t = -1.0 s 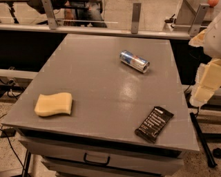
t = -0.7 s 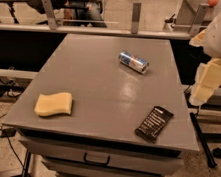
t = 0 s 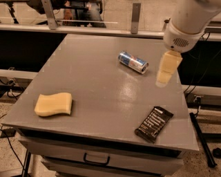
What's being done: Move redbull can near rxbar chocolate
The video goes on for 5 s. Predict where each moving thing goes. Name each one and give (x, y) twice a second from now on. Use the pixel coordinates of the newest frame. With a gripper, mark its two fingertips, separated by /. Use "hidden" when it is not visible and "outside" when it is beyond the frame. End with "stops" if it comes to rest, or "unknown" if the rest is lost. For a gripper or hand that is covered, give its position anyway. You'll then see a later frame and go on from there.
blue and silver Red Bull can: (133, 63) (134, 62) (134, 62) (134, 62) (134, 62) (134, 62) (134, 62) (134, 62) (134, 61) (136, 60) (146, 59)
robot gripper: (160, 86)/(166, 41) (141, 78)/(149, 39) (136, 77)/(143, 39) (132, 74)/(141, 40) (127, 71)/(141, 42) (127, 73)/(142, 46) (129, 74)/(143, 49) (131, 73)/(141, 53) (134, 69)/(138, 59) (136, 69)/(141, 59) (146, 68)/(150, 57)

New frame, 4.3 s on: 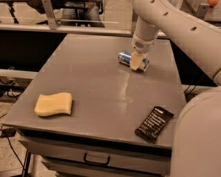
blue and silver Red Bull can: (133, 61) (142, 59) (152, 57) (159, 59) (161, 66) (163, 72) (162, 74) (161, 80) (160, 92) stops
robot gripper: (133, 69)/(138, 59) (142, 68)/(147, 58) (152, 67)/(156, 56) (160, 69)/(163, 56) (165, 77)/(166, 62) (168, 83)/(168, 67) (168, 84)/(166, 69) (169, 90)/(164, 74) (170, 101)/(159, 84) (167, 100)/(158, 83) (172, 105)/(158, 78)

